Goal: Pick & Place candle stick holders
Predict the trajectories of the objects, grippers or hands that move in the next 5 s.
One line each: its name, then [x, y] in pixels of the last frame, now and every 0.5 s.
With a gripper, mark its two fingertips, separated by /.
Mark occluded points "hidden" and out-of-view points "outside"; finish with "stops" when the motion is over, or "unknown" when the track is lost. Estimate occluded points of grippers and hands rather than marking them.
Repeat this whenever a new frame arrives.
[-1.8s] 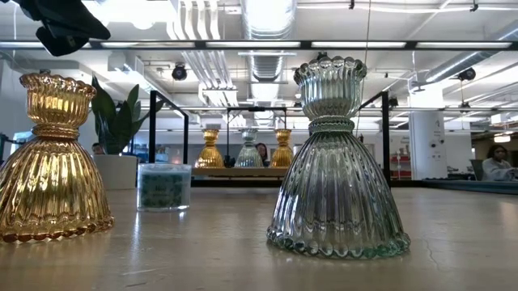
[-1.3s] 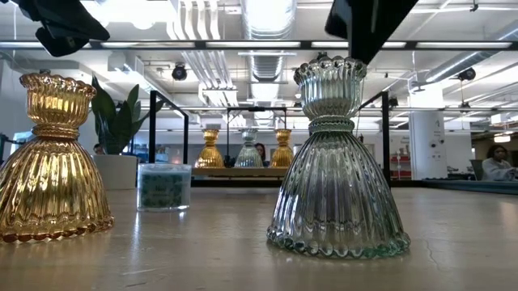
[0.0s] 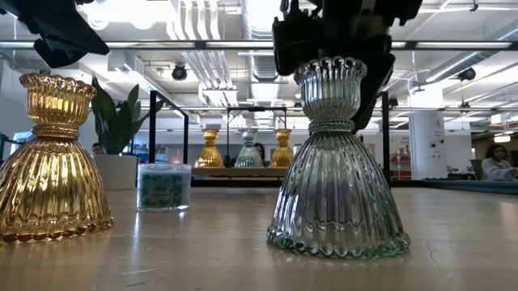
purple candle in glass cup: [330, 184] [330, 184] [330, 184] [330, 184] [330, 184] [330, 184] [330, 184] [330, 184] [301, 119] [273, 116] [264, 136]
robot's right gripper: [338, 141]/[336, 150] [332, 145]/[330, 152] [341, 124]/[339, 136] [334, 164]/[334, 170] [322, 131]/[323, 136] [331, 146]/[331, 155] [338, 166]/[338, 174] [341, 175]/[341, 175] [303, 117]/[303, 117] [266, 99]/[266, 99] [266, 133]/[266, 133]

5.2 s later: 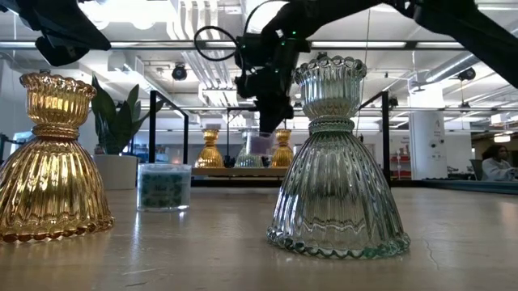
purple candle in glass cup: [260, 144] [264, 148] [267, 152] [268, 154] stops
robot's right gripper: [261, 139]/[261, 139] [266, 144]/[266, 144] [269, 145]/[269, 145] [270, 147]/[271, 147] [270, 147]/[270, 147] [268, 146]/[273, 148] [265, 129]/[272, 132] [273, 82]/[277, 86] [295, 1]/[296, 6] outside outside

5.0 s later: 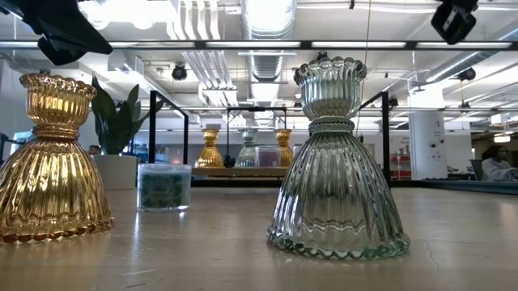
robot's left gripper: [110, 46]/[110, 46] [111, 47]/[111, 46] [112, 37]/[112, 36] outside [170, 8]/outside [183, 62]/[172, 44] [183, 108]/[173, 95] [169, 142]/[157, 125] [175, 144]/[157, 117] [184, 154]/[162, 130] [172, 192]/[145, 177]
robot's right gripper: outside [407, 53]/[407, 53] [409, 71]/[409, 71] [406, 68]/[406, 68] stops

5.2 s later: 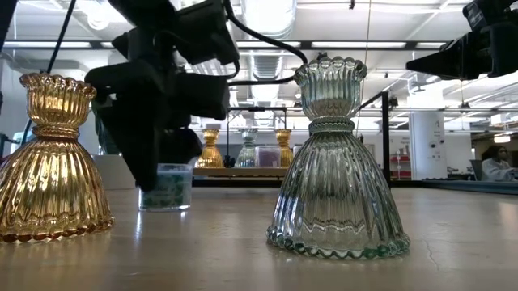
green candle in glass cup: [165, 188] [167, 187] [172, 183] [178, 159] [219, 135] [229, 136] [230, 143] [231, 151] stops
robot's left gripper: [175, 202]/[150, 191] [183, 205]/[163, 197] [185, 203]/[172, 200] [180, 176]/[171, 170] [227, 141]/[232, 133] [225, 141]/[238, 136] [227, 152]/[240, 149] [227, 155]/[240, 153] stops

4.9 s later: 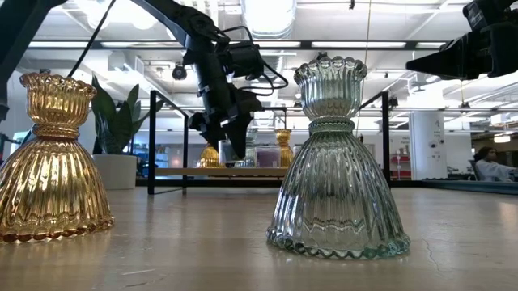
robot's left gripper: [227, 157]/[242, 155] [228, 155]/[243, 152] [231, 145]/[245, 142] [233, 138]/[247, 134] [234, 126]/[247, 124] [224, 128]/[237, 128] [234, 106]/[246, 102] outside outside outside outside

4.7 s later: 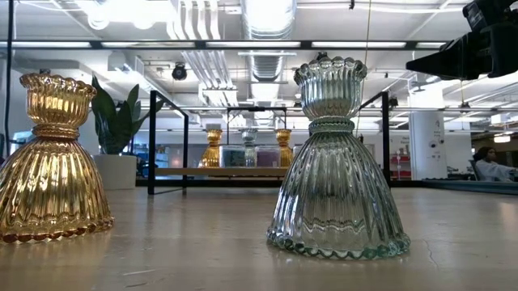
robot's left gripper: outside outside outside [42, 125]/outside [89, 128]/[19, 102] [129, 64]/[64, 27] [208, 35]/outside [251, 26]/outside [305, 101]/[248, 61] [351, 102]/[295, 51] [357, 98]/[318, 62]

